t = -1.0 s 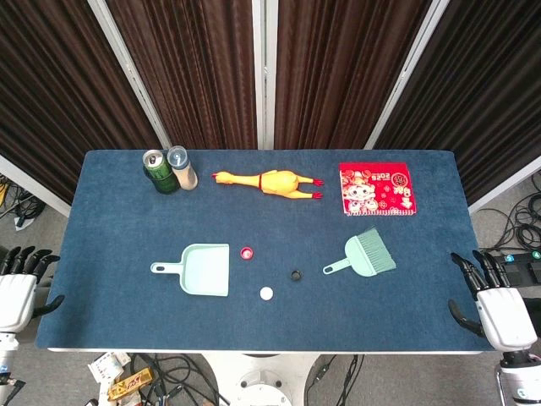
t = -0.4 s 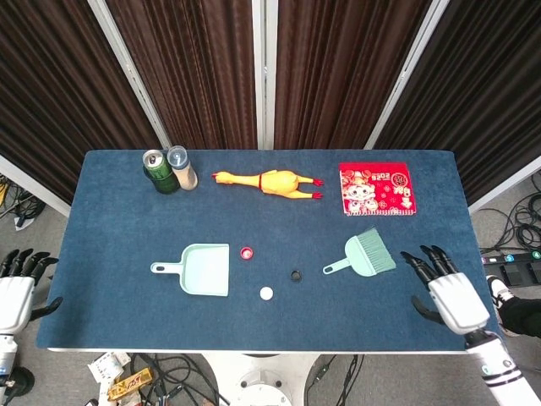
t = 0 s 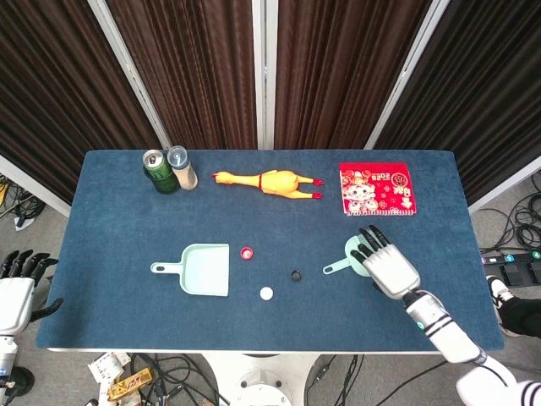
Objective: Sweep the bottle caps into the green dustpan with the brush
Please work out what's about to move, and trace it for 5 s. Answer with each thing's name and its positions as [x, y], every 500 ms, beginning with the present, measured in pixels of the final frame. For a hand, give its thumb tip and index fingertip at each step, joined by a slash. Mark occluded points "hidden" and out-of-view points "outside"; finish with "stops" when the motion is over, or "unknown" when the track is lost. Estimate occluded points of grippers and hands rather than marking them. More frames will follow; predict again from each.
mint green dustpan: [198, 270] [198, 270] [198, 270] [198, 270] [198, 270] [198, 270] [198, 270] [198, 270] [200, 270] [208, 271] [219, 271]
mint green brush: [364, 255] [364, 255] [364, 255] [365, 255] [369, 246] [374, 225] [373, 224] [372, 229] [363, 237] [330, 257] [287, 269]
left robot hand: [63, 299]/[58, 261] [63, 299]/[60, 261] [63, 300]/[58, 262] [63, 300]/[58, 261] [84, 282]/[85, 246] [131, 273]/[136, 247] [158, 279]/[164, 252] [169, 280]/[173, 256] [173, 278]/[177, 257] [178, 278]/[185, 257] [188, 277]/[197, 256]
right robot hand: [374, 283]/[351, 252] [347, 275]/[330, 250] [340, 273]/[323, 255] [340, 273]/[324, 257] [347, 264]/[334, 244] [352, 237]/[344, 219] [351, 234]/[345, 216] [352, 239]/[345, 221] [345, 246]/[339, 228] [314, 265]/[307, 247] [274, 278]/[265, 261]

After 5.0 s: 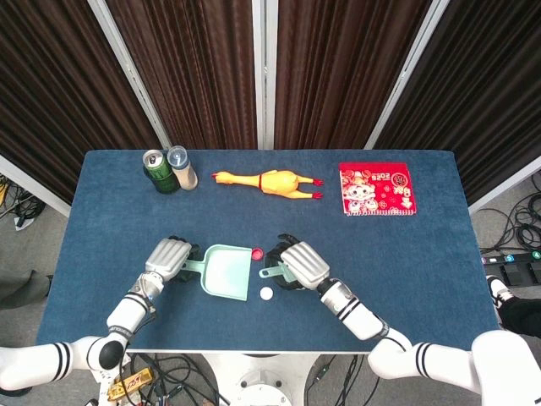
mint green dustpan: [219, 271] [236, 273] [252, 275] [260, 277] [260, 277] [262, 276] [268, 275] [271, 272] stops
mint green brush: [287, 269] [270, 271] [265, 274] [256, 273] [290, 284] [281, 286] [270, 274] [289, 260] [335, 252] [365, 260] [366, 266]
red bottle cap: [256, 254] hidden hidden hidden [259, 278] [260, 277] hidden hidden [270, 271] stops
black bottle cap: hidden hidden hidden [267, 294] [265, 294] [267, 294] hidden [263, 283] stops
white bottle cap: [266, 293] [269, 293] [278, 294] [286, 299] hidden hidden hidden [273, 288] stops
left robot hand: [188, 277]/[197, 256] [207, 277]/[215, 255] [222, 277]/[232, 255] [230, 276]/[238, 256] [229, 278]/[238, 256] [232, 278]/[241, 256] [237, 277]/[245, 255] [240, 274]/[251, 247] [223, 261]/[235, 225] [174, 240]/[179, 205] [137, 235]/[138, 201]
right robot hand: [274, 278]/[265, 261] [256, 279]/[249, 266] [252, 281]/[245, 268] [240, 283]/[234, 265] [273, 290]/[266, 277] [264, 293]/[260, 281] [255, 280]/[253, 266] [275, 264]/[273, 250] [318, 260]/[312, 245] [353, 269]/[342, 241] [366, 268]/[353, 223]

